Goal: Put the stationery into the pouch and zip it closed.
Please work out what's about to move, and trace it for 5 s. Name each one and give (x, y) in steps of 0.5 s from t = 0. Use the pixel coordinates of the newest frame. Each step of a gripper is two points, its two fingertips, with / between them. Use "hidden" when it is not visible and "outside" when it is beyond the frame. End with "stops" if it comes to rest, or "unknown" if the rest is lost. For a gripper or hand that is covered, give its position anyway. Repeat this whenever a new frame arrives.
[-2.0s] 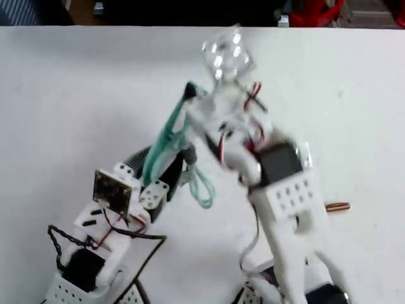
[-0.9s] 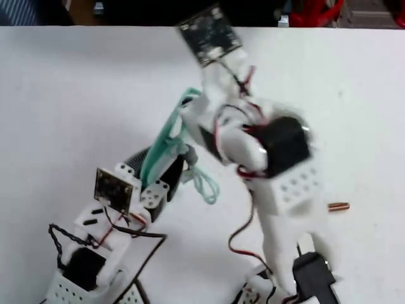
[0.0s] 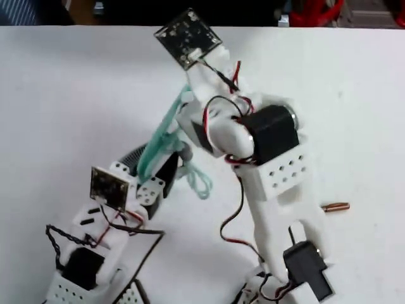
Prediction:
translucent pouch with teal zipper: (166, 133) (153, 124) (156, 127) (159, 130) (159, 132) stops
small white stationery item: (184, 106) (161, 98) hidden hidden hidden hidden hidden hidden hidden hidden hidden
left gripper: (161, 143)/(177, 151) (143, 138)/(151, 140) (148, 139)/(158, 142) (152, 140)/(164, 145) stops
right gripper: (184, 106)/(204, 100) (218, 93)/(239, 91) (197, 99)/(213, 95) (176, 104)/(187, 99) (168, 110)/(177, 104) (162, 116)/(171, 110) (163, 114)/(172, 108) (164, 112)/(173, 107) (162, 110)/(171, 105) (151, 110)/(160, 105) (146, 115)/(156, 109)

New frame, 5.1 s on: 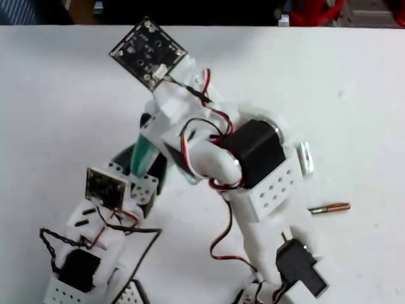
translucent pouch with teal zipper: (156, 133) (161, 130) (167, 123) stops
right gripper: (146, 116)/(156, 110) (172, 100)/(182, 95) (220, 89)/(231, 87) (265, 142)/(275, 140) (270, 170)/(279, 169) (270, 176)/(279, 175) stops

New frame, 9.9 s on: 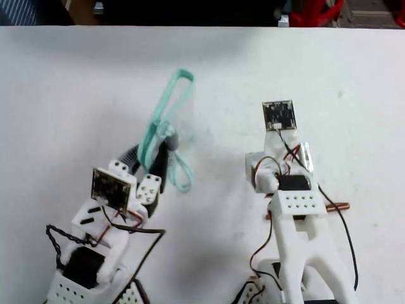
brown and black pen: (308, 212) (308, 212) (308, 212) (308, 212) (308, 212) (308, 212) (306, 210) (290, 182) (275, 154) (291, 133) (290, 93)
right gripper: (270, 177)/(278, 176) (270, 177)/(278, 176) (281, 176)/(291, 177) (301, 181)/(315, 187) (324, 191)/(342, 203) (321, 192)/(340, 205) (322, 184)/(330, 189) (300, 155)/(310, 156) (278, 126)/(289, 124) (295, 110)/(312, 107) (296, 67)/(318, 64)

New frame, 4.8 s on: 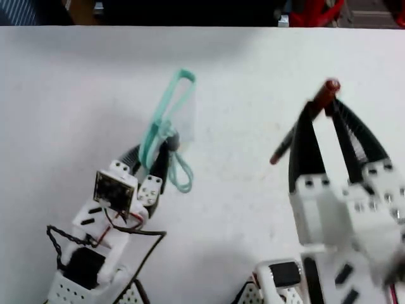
brown and black pen: (304, 122) (268, 49) (182, 57) (159, 48) (167, 66) (170, 90) (173, 103) (180, 103) hidden hidden hidden
right gripper: (311, 103)/(332, 100) (274, 11)/(297, 9) (172, 43)/(189, 33) (144, 33)/(160, 25) (155, 49)/(168, 41) (177, 55)/(195, 48) (188, 53)/(208, 47) (182, 45)/(193, 41) (188, 72)/(196, 69) (187, 92)/(196, 89) (220, 96)/(230, 94)

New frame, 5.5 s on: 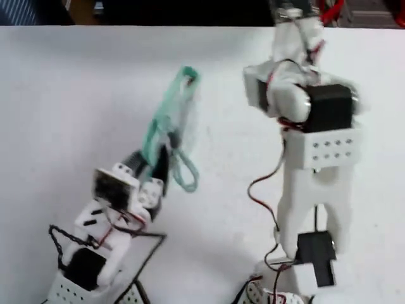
translucent pouch with teal zipper: (173, 122) (184, 133) (178, 129) (188, 133) (189, 133) stops
brown and black pen: (182, 113) (195, 122) (187, 115) (199, 122) stops
small shiny white eraser: hidden hidden (306, 158) (306, 158) (305, 159) (305, 159) (306, 160) (303, 161) (296, 160) (273, 144) (247, 125)
left gripper: (156, 143)/(165, 146) (167, 150)/(176, 154) (158, 145)/(168, 148) (167, 150)/(177, 153) (169, 149)/(179, 152) (171, 148)/(181, 151) stops
right gripper: (263, 97)/(273, 96) (291, 113)/(305, 113) (313, 130)/(330, 132) (317, 150)/(337, 155) (307, 152)/(328, 157) (297, 155)/(320, 159) (301, 153)/(313, 157) (298, 155)/(310, 159) (291, 158)/(303, 160) (268, 146)/(280, 146) (242, 131)/(254, 129)

